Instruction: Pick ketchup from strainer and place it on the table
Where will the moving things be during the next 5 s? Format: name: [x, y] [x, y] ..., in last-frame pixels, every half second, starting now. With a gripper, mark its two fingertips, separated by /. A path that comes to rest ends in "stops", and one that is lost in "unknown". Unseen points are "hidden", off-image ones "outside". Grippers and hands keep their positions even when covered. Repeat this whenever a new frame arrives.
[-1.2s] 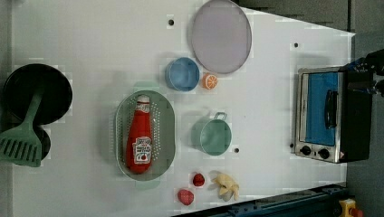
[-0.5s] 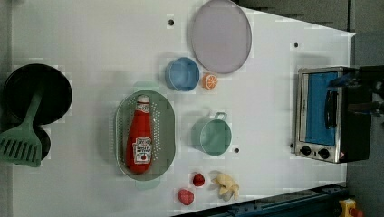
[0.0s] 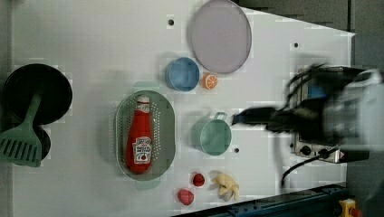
red ketchup bottle: [140, 137] [140, 137] [140, 137] [140, 137] [141, 136] [142, 136] [167, 117] [195, 96] [244, 74] [281, 67] [277, 86]
black robot gripper: [232, 120]/[246, 122] [166, 154]/[185, 156] [140, 157]/[161, 157] [133, 157]/[156, 156] [132, 152]/[154, 152] [130, 147]/[151, 147] [154, 128]/[176, 130] [180, 108]/[205, 111] [230, 83]/[253, 87] [269, 72]/[289, 77] [267, 90]/[285, 94]

